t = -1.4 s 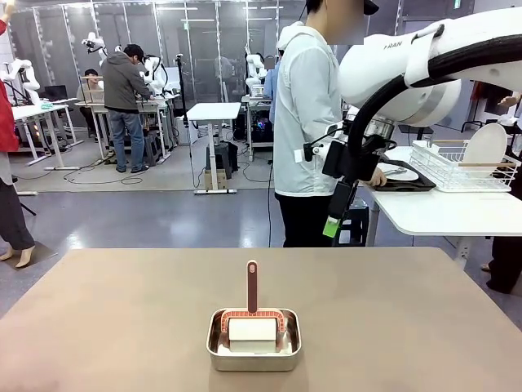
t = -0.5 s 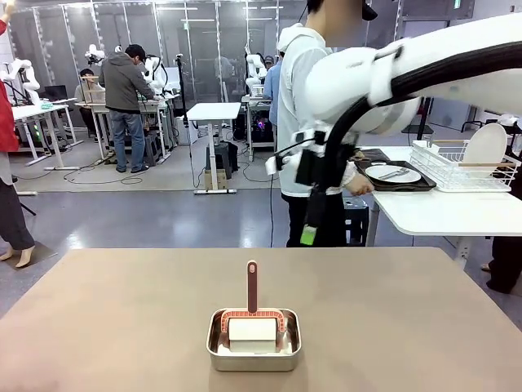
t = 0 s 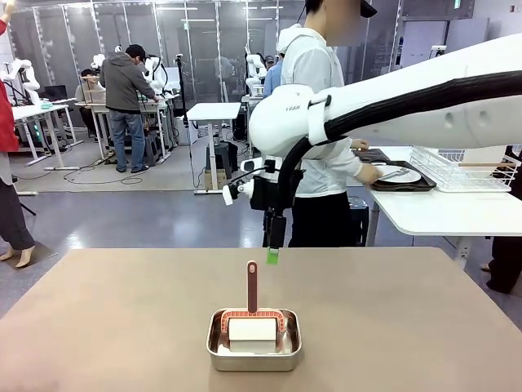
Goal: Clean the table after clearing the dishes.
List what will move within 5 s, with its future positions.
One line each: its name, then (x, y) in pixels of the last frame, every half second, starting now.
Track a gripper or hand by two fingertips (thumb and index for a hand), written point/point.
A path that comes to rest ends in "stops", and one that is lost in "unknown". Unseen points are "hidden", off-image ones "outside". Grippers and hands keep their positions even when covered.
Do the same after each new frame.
pink lint roller: (253, 312) (253, 312) (253, 312) (253, 312) (253, 312) (252, 301) (268, 278) (302, 254) (315, 255) (321, 262) (325, 270)
hand on the left: (382, 172)/(380, 179) outside outside outside outside outside outside (387, 116)/(390, 122) (380, 110)/(384, 114) (384, 126)/(388, 130) (390, 147)/(395, 152)
robot's right gripper: (267, 248)/(270, 263) (256, 263)/(259, 277) (252, 276)/(252, 290) (253, 288)/(253, 291) (254, 290)/(254, 291) (254, 288)/(253, 291) (262, 240)/(261, 243) (321, 229)/(316, 230) (337, 239)/(331, 238) (337, 235)/(331, 234) (358, 250)/(352, 246)

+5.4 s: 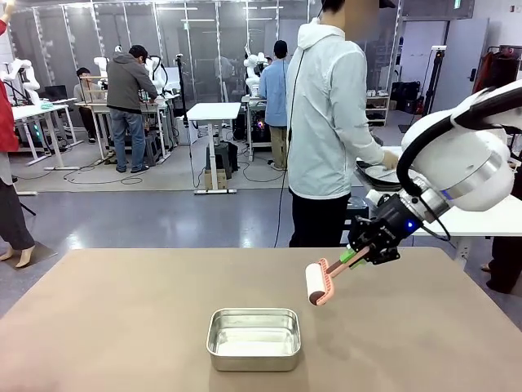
pink lint roller: (329, 276) (325, 294) (342, 297) (379, 298) (423, 297) (442, 296) (446, 296) (448, 295) (457, 273) (467, 247) (469, 231)
dark gray cloth: (369, 142) hidden hidden (391, 131) (392, 125) (389, 127) (384, 126) hidden hidden (367, 136) hidden
metal fork: hidden hidden hidden (390, 124) (389, 120) (387, 122) (391, 116) (409, 110) (420, 123) (425, 140) (428, 146)
metal spoon: (392, 172) hidden hidden (390, 124) (389, 120) (388, 121) (394, 114) (412, 108) (422, 123) (427, 140) (430, 146)
hand on the left: (396, 164)/(400, 169) (387, 173)/(392, 175) (387, 149)/(390, 153) (385, 124)/(387, 130) (382, 118)/(384, 124) (378, 120)/(379, 126) (386, 116)/(388, 122) (411, 111)/(414, 117) (420, 120)/(422, 127) (419, 133)/(419, 140) (433, 139)/(429, 146)
robot's right gripper: (349, 266)/(343, 261) (345, 284)/(339, 279) (356, 289)/(351, 284) (403, 289)/(397, 284) (461, 283)/(453, 280) (462, 283)/(454, 280) (462, 283)/(454, 280) (464, 278)/(457, 274) (481, 272)/(473, 270) (483, 228)/(475, 227) (482, 209)/(474, 210)

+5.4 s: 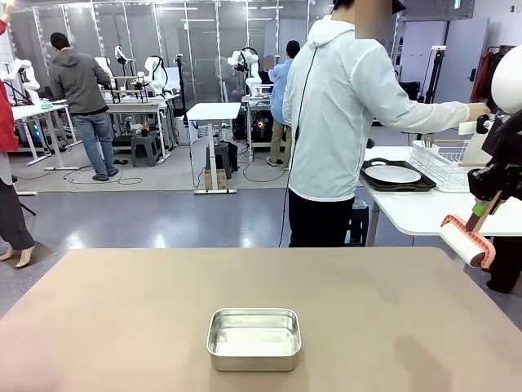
pink lint roller: (471, 234) (471, 234) (436, 215) (340, 208) (289, 265) (280, 275) (271, 286) (261, 297) (250, 306) (251, 314) (251, 314)
white plate: (393, 173) (393, 173) (389, 171) (373, 149) hidden hidden hidden hidden hidden hidden hidden
dark gray cloth: (365, 143) hidden hidden (396, 149) (391, 158) hidden hidden hidden hidden hidden hidden
hand on the left: (488, 110)/(491, 117) (459, 128)/(458, 139) (409, 172)/(410, 180) (389, 145)/(387, 154) (382, 147)/(376, 156) outside outside outside outside outside outside
hand on the right: outside outside outside (396, 147)/(405, 152) (386, 149)/(392, 154) outside outside outside outside outside outside
robot's right gripper: (485, 212)/(477, 212) (484, 212)/(476, 212) (453, 195)/(447, 198) (350, 184)/(349, 190) (291, 238)/(292, 244) (271, 265)/(271, 272) (274, 262)/(274, 269) (258, 275)/(258, 282) (250, 285)/(250, 291) (253, 293)/(252, 299) (254, 287)/(252, 303)

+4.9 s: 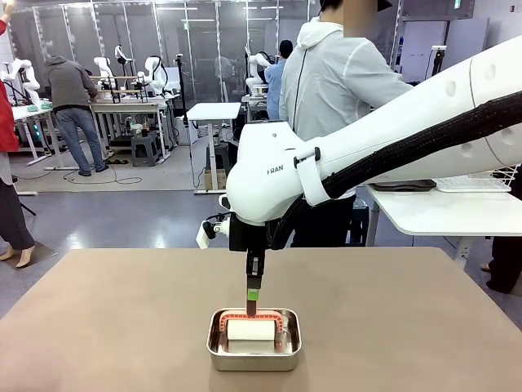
hand on the left: outside outside (408, 180)/(402, 188) (327, 197)/(319, 203) (342, 190)/(335, 196) (344, 189)/(337, 195) (311, 196)/(305, 204) (232, 213)/(229, 221) (199, 220)/(198, 229) (210, 232)/(207, 242) (219, 242)/(214, 252)
hand on the right: outside outside outside outside outside outside (338, 184)/(338, 193) (320, 204)/(320, 212) (289, 219)/(292, 228) (298, 233)/(302, 243) (306, 244)/(310, 254)
robot's right gripper: (253, 290)/(252, 302) (258, 276)/(254, 299) (260, 252)/(255, 278) (260, 254)/(256, 280) (260, 255)/(256, 280) (260, 255)/(256, 280) (271, 239)/(257, 252) (372, 219)/(358, 202) (457, 242)/(458, 215) (501, 277)/(511, 245) (499, 276)/(509, 243)

